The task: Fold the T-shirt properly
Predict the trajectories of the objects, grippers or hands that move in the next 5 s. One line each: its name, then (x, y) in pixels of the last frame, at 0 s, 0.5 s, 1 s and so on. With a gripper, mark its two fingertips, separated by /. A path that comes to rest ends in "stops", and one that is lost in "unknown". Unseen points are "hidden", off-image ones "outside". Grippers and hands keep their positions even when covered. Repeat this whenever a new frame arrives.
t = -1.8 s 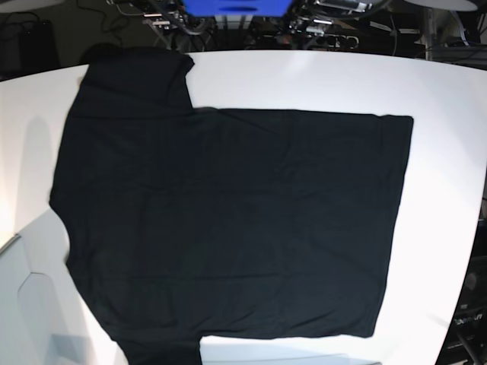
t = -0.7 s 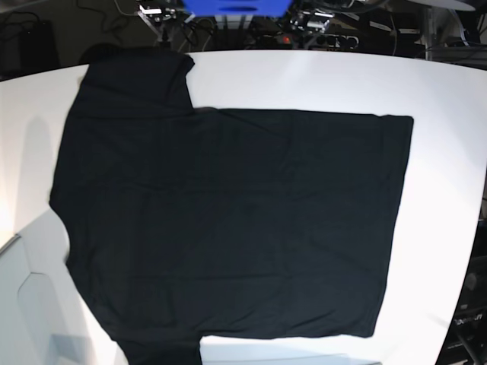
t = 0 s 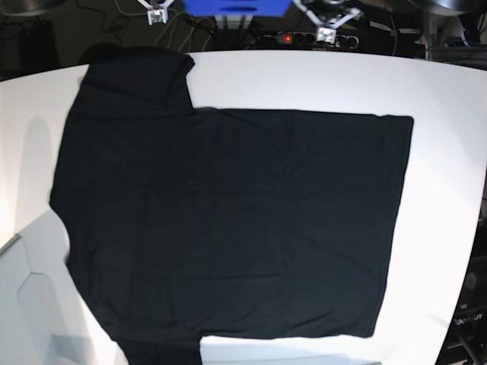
robot's left gripper: (318, 23)/(318, 23) (344, 44)/(343, 44) (371, 82)/(354, 79) (407, 114)/(390, 116) (430, 121)/(410, 128) (416, 124)/(397, 129) (416, 117)/(399, 123) (407, 120)/(405, 121) (406, 120)/(405, 121) (405, 120)/(403, 121) (403, 113)/(401, 114)
robot's right gripper: (170, 6)/(169, 6) (153, 22)/(152, 23) (152, 62)/(151, 62) (126, 94)/(107, 94) (94, 102)/(75, 102) (97, 101)/(78, 100) (97, 99)/(78, 99) (85, 95)/(66, 94) (98, 84)/(81, 83) (109, 82)/(106, 83) (65, 99)/(64, 99)

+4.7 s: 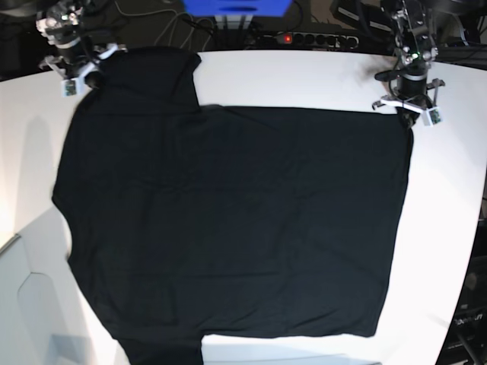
black T-shirt: (222, 211) (221, 214) (221, 216) (222, 230) (224, 246) (224, 250) (224, 252) stops
robot's left gripper: (405, 120)/(403, 120) (406, 123)/(405, 123) (412, 120)/(410, 121) (419, 141)/(418, 142) (421, 188)/(419, 189) (419, 202)/(417, 203) (416, 213)/(415, 214) (415, 233)/(413, 234) (409, 240)/(405, 243) (412, 240)/(402, 248) (423, 204)/(397, 220)
robot's right gripper: (96, 83)/(95, 83) (58, 106)/(57, 106) (54, 123)/(53, 123) (51, 161)/(50, 161) (66, 211)/(64, 211) (75, 245)/(73, 245) (85, 255)/(84, 255) (89, 257)/(87, 257) (89, 257)/(87, 257) (89, 252)/(87, 252) (95, 252)/(78, 253)

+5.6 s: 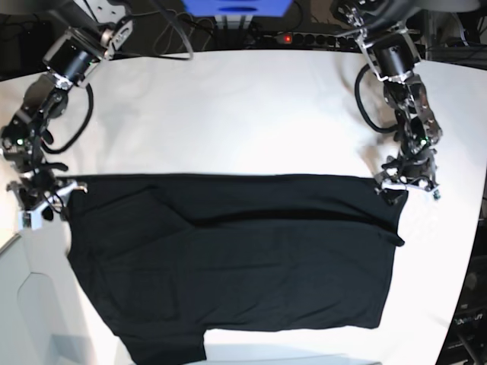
black T-shirt: (223, 256) (223, 256) (223, 256) (222, 245) (219, 240) (221, 244) (225, 226) (224, 196) (221, 171) (221, 164) (221, 161)
robot's left gripper: (408, 189)/(388, 202) (387, 201)/(385, 202) (387, 199)/(386, 199) (390, 184)/(388, 184) (398, 171)/(396, 171) (424, 210)/(423, 211) (418, 159)/(417, 160) (412, 128)/(411, 128) (408, 94)/(406, 94) (407, 93)/(406, 93) (408, 84)/(400, 86)
robot's right gripper: (70, 221)/(54, 221) (61, 195)/(47, 193) (68, 187)/(54, 185) (55, 172)/(52, 171) (38, 194)/(35, 194) (25, 242)/(23, 242) (43, 173)/(40, 173) (35, 134)/(32, 134) (36, 104)/(34, 104) (38, 97)/(35, 97) (39, 90)/(36, 91)

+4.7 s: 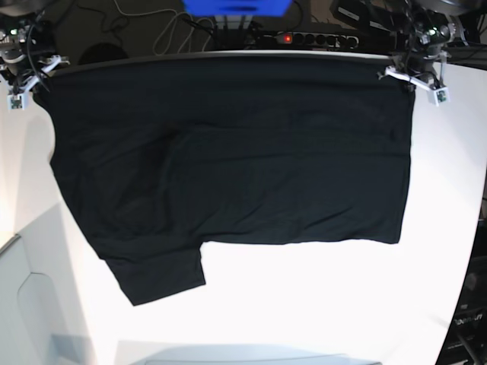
black T-shirt: (221, 161) (221, 161) (221, 160) (221, 160) (221, 160) (221, 160) (221, 160) (221, 160) (221, 160) (222, 156) (223, 148)
robot's left gripper: (407, 89)/(406, 89) (411, 83)/(397, 87) (460, 113)/(435, 126) (446, 187)/(423, 200) (424, 224)/(401, 234) (410, 223)/(387, 233) (409, 227)/(387, 238) (396, 233)/(376, 239) (387, 234)/(386, 235) (396, 237)/(395, 237) (408, 217)/(407, 217)
robot's right gripper: (39, 90)/(36, 90) (45, 89)/(30, 90) (37, 130)/(18, 131) (88, 230)/(69, 234) (102, 264)/(86, 262) (101, 251)/(85, 249) (99, 245)/(88, 243) (95, 243)/(93, 243) (95, 243)/(93, 243) (87, 251)/(86, 251) (82, 234)/(80, 234)

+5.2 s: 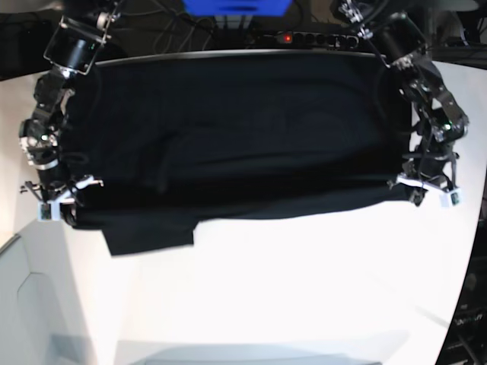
black T-shirt: (223, 144) (222, 127) (222, 124) (224, 115) (225, 112) (226, 110) (227, 110) (227, 110) (227, 110) stops
robot's left gripper: (413, 199)/(412, 199) (409, 162)/(408, 163) (415, 162)/(414, 162) (422, 150)/(421, 150) (420, 133)/(419, 134) (415, 127)/(414, 128) stops
robot's right gripper: (77, 224)/(74, 224) (81, 180)/(79, 180) (69, 187)/(67, 187) (52, 175)/(50, 175) (60, 149)/(58, 149) (71, 137)/(69, 137) (58, 154)/(37, 156) (103, 198)/(83, 202) (112, 189)/(93, 193) (94, 191)/(92, 191) (78, 163)/(76, 164)

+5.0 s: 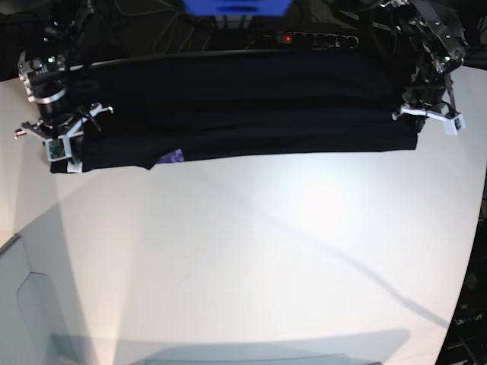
robot's left gripper: (414, 126)/(413, 126) (416, 127)/(415, 127) (415, 111)/(414, 111) (416, 115)/(415, 115) (428, 140)/(427, 140) (418, 123)/(417, 124) (419, 119)/(412, 123) (420, 122)/(412, 127) (417, 118)/(416, 119) (417, 110)/(408, 112) (427, 91)/(414, 95)
robot's right gripper: (78, 163)/(76, 164) (75, 117)/(73, 118) (75, 112)/(73, 112) (75, 111)/(73, 112) (75, 112)/(73, 112) (75, 115)/(73, 115) (80, 118)/(78, 118) stops

